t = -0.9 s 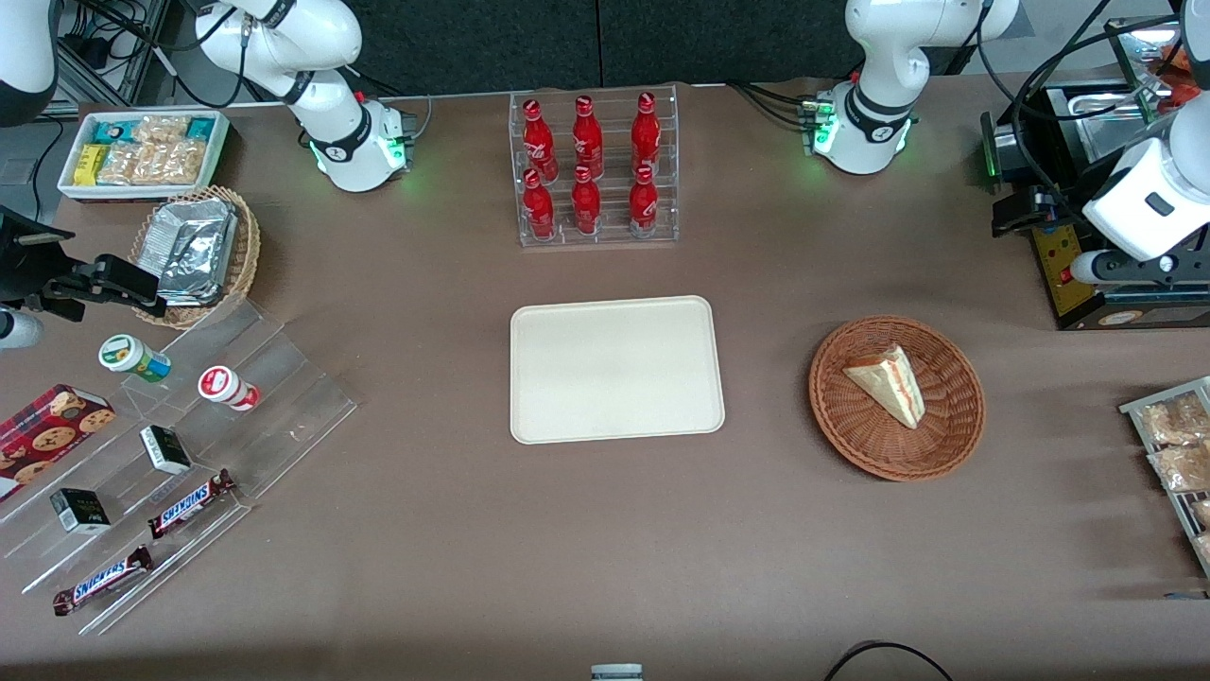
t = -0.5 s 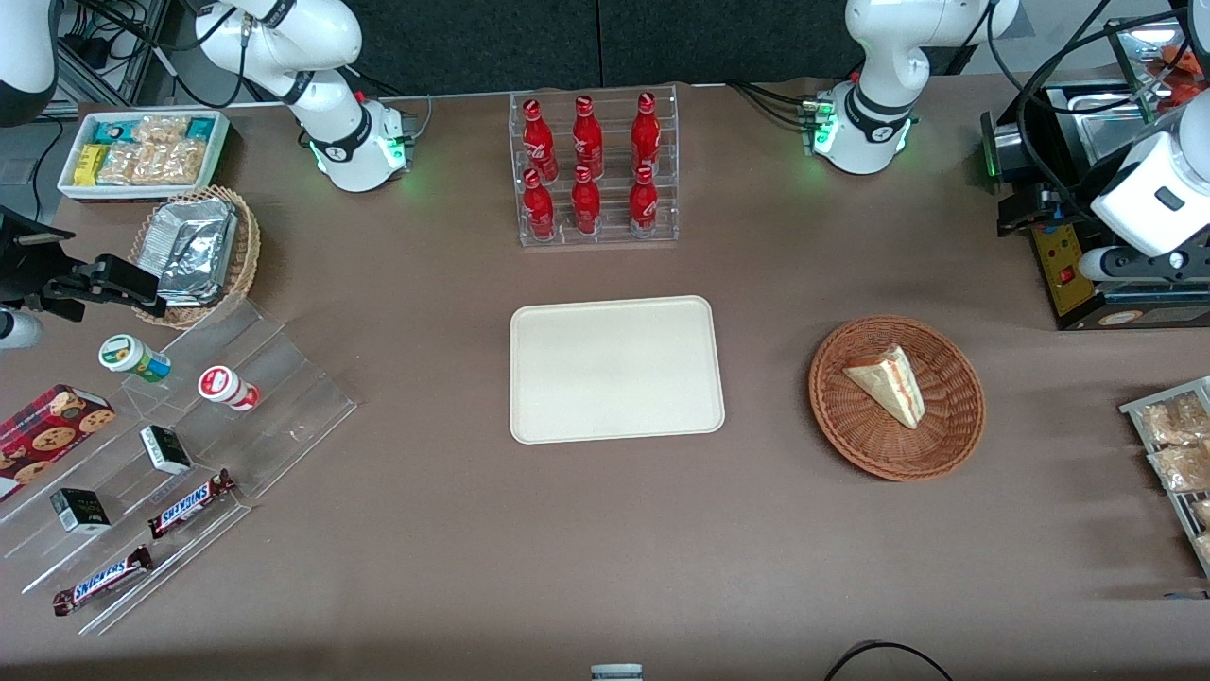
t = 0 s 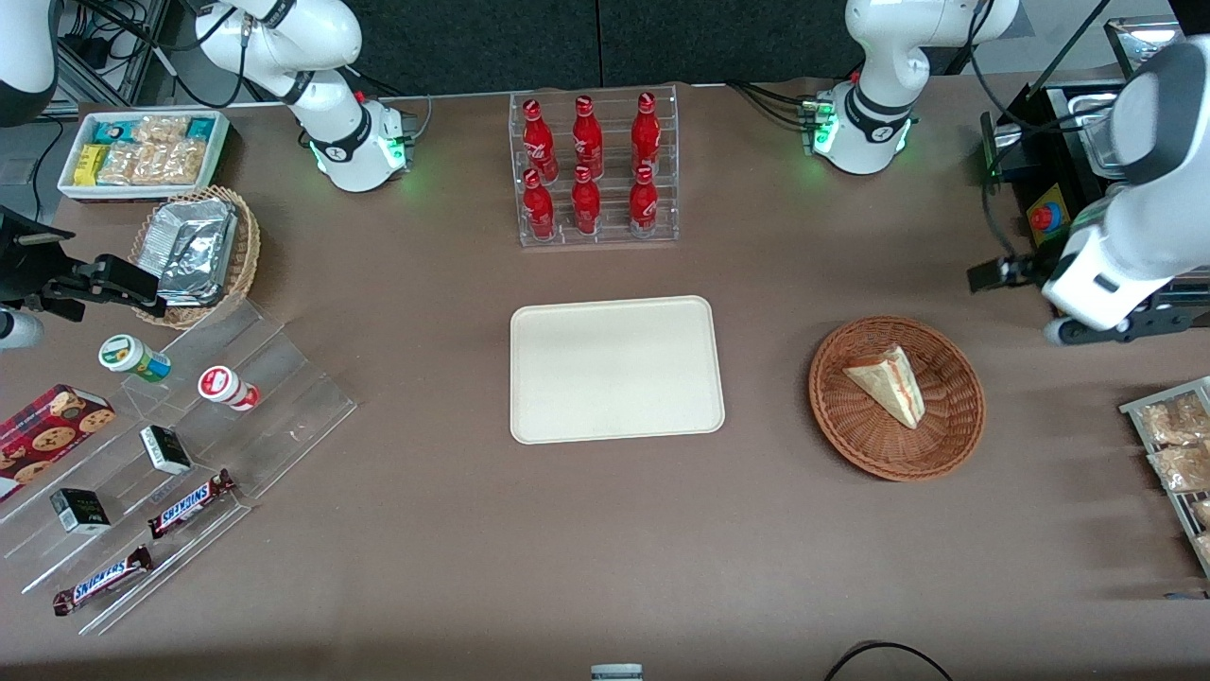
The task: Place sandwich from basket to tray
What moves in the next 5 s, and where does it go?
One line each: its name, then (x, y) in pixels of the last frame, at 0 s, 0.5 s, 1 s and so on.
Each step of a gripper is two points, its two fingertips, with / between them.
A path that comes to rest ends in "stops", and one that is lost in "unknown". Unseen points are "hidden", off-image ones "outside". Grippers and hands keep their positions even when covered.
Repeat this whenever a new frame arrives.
triangular wrapped sandwich: (889, 384) (889, 384) (889, 384) (889, 384) (889, 384) (889, 384) (903, 366) (839, 344) (751, 349) (662, 357) (628, 360)
gripper: (978, 282)/(1047, 273) (922, 341)/(973, 312) (898, 363)/(933, 327) (886, 366)/(919, 331) (877, 380)/(908, 346) (875, 373)/(890, 358) (896, 348)/(903, 342) (832, 306)/(841, 301) (713, 298)/(723, 295) (642, 321)/(650, 319) (615, 329)/(623, 327)

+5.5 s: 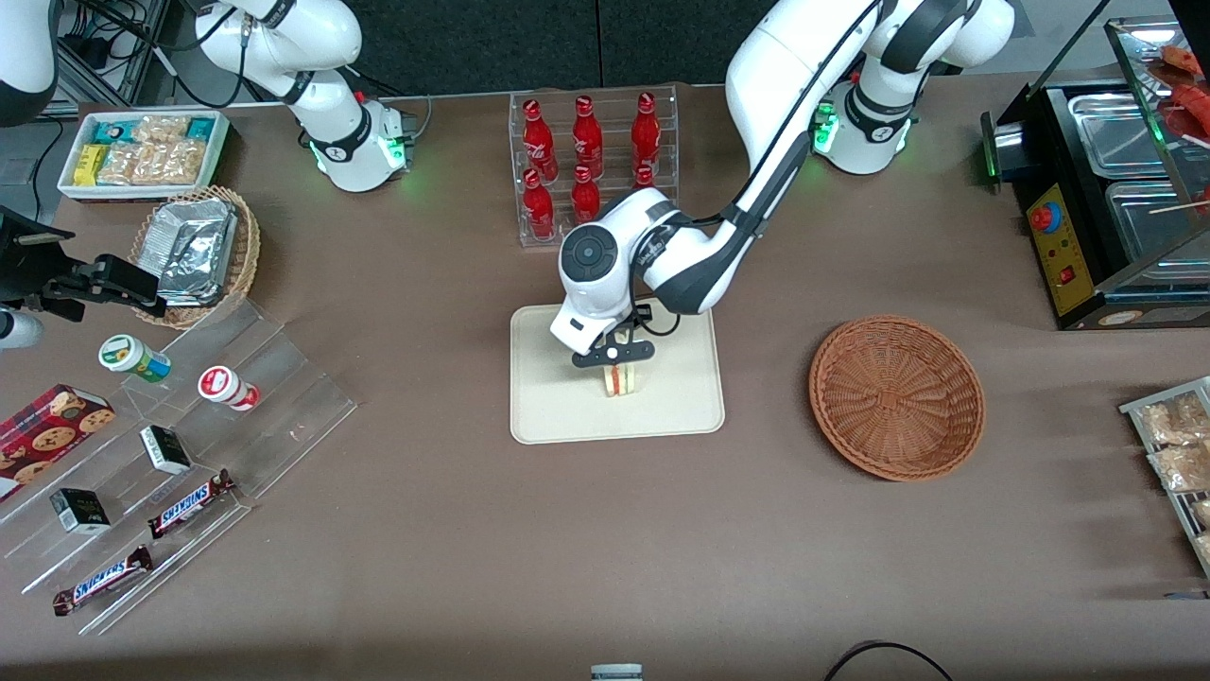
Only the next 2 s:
gripper: (613, 334)/(621, 333) (598, 339)/(630, 334) (611, 321)/(666, 306) (715, 295)/(777, 272) (850, 267)/(923, 250)

